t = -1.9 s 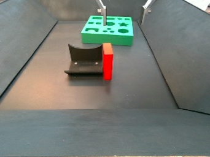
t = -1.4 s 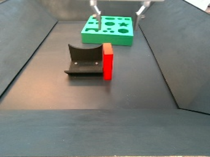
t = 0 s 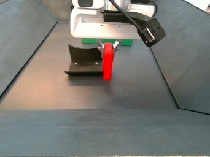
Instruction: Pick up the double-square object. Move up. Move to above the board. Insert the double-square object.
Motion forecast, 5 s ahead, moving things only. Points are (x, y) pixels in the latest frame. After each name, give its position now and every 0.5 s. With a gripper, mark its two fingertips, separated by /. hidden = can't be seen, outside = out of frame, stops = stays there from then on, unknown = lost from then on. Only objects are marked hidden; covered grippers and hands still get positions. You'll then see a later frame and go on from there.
red double-square object: (108, 61) (109, 60) (110, 59) (107, 43) (104, 28) (100, 11) (98, 0) hidden hidden hidden hidden
gripper: (102, 57)/(113, 57) (103, 57)/(114, 57) (103, 55)/(114, 55) (103, 42)/(115, 43) (98, 26)/(111, 26) (93, 1)/(106, 2) outside outside outside outside outside

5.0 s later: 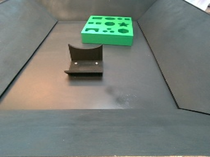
red double-square object: hidden hidden hidden hidden hidden hidden hidden hidden (94, 0) (95, 4) (96, 10)
gripper: outside outside outside outside outside outside outside outside outside outside/(94, 0) (98, 7)/(97, 9)

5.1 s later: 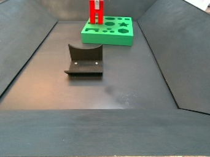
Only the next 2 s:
red double-square object: (96, 11) (96, 11) (96, 12) (98, 14) (99, 17)
green board with shaped holes: (108, 30) (108, 30) (108, 30) (112, 30) (113, 30)
gripper: (98, 7)/(97, 9) (95, 6)/(95, 8) (94, 7)/(93, 9) (102, 12)/(101, 14) (100, 13)/(99, 15)

